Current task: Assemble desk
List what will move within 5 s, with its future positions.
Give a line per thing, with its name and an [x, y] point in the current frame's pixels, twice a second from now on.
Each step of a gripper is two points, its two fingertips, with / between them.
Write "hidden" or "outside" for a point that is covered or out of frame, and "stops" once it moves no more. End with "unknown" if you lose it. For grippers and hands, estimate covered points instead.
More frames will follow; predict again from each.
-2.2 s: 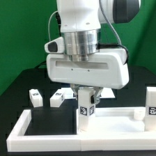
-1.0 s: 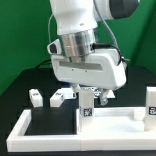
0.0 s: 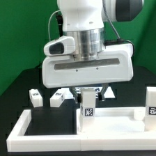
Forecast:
gripper: [81, 102]/[96, 101] [80, 101]/[92, 103] [81, 100]/[86, 103] [85, 100]/[83, 104] [86, 99]/[82, 104] [92, 91]/[83, 100] [103, 80]/[97, 89] [114, 78]/[112, 87] [117, 78]/[118, 88] [110, 85]/[112, 94] [108, 95]/[111, 103]

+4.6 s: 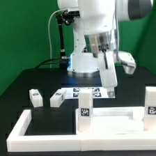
white desk leg: [85, 110] [85, 110] [85, 110] [85, 110] [86, 110] [86, 110] [87, 110] [89, 110] [99, 109] [123, 105] [133, 102]
white desk leg: [152, 108] [152, 108] [152, 108] [152, 108] [151, 108] [151, 107] [150, 106] [146, 102] [141, 96] [135, 90] [122, 87]
white desk top: [116, 122] [116, 122] [116, 122] [116, 122] [115, 122] [115, 122] [114, 121] [111, 119] [109, 117] [110, 115] [109, 114]
gripper: [109, 89]/[111, 97] [108, 97]/[111, 104] [106, 99]/[110, 106] [98, 109]/[101, 117] [99, 111]/[101, 115] [99, 113]/[99, 114] [99, 113]/[99, 114] [88, 112]/[89, 113] [83, 112]/[84, 113] [83, 113]/[85, 114] [84, 114]/[86, 114]

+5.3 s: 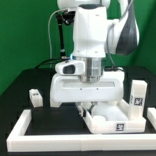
white desk leg: [137, 100] [139, 97] [140, 96] [141, 96] [141, 95] [141, 96] [141, 96] stops
white desk leg: [116, 86] hidden hidden [89, 91] [88, 92] [86, 94] [85, 96] stops
white desk top: [110, 114] [106, 114] [107, 116] [108, 117] [108, 118] [113, 120] [117, 121] [116, 121] stops
gripper: [85, 117]/[87, 117] [85, 121]/[87, 120] [104, 127]/[105, 126] [107, 126]/[108, 126] [116, 128]/[117, 127] [128, 130]/[128, 129] [133, 128]/[133, 128] [132, 129]/[130, 127] [132, 130]/[130, 127] [132, 130]/[130, 127] [120, 107]/[120, 107]

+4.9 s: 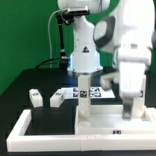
gripper: [126, 117]/[125, 116] [111, 103]/[116, 104] [82, 87]/[98, 90] [62, 85]/[85, 89] [44, 87]/[69, 89] [34, 84]/[58, 87] [25, 84]/[48, 84] [31, 84]/[52, 84] [33, 86]/[54, 86] [40, 90]/[59, 89] [40, 90]/[59, 90]

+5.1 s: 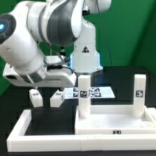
white desk leg: [58, 98] [58, 98] [58, 98] [58, 98] [58, 98] [60, 98] [58, 91] [60, 71] [63, 67] [77, 65] [101, 77]
gripper: [41, 90]/[60, 90] [45, 94]/[63, 95] [47, 95]/[65, 96] [49, 97]/[66, 99] [52, 97]/[62, 98] [53, 97]/[61, 98] [49, 88]/[57, 88] [51, 70]/[60, 69] [56, 60]/[66, 59] [72, 48]/[84, 47] [89, 51]/[101, 50]

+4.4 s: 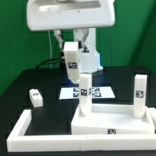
white desk leg: [72, 62] [96, 75] [119, 87] [134, 95] [138, 97] [147, 92] [148, 91] [143, 98] [145, 101] [148, 104] [148, 105]
gripper: [65, 49]/[77, 49] [87, 50]/[99, 49] [121, 71]/[133, 70] [129, 79]/[140, 79] [139, 84]/[151, 84] [140, 78]/[153, 77] [138, 78]/[151, 77] [136, 84]/[149, 84] [140, 85]/[152, 85] [142, 89]/[155, 89] [144, 89]/outside

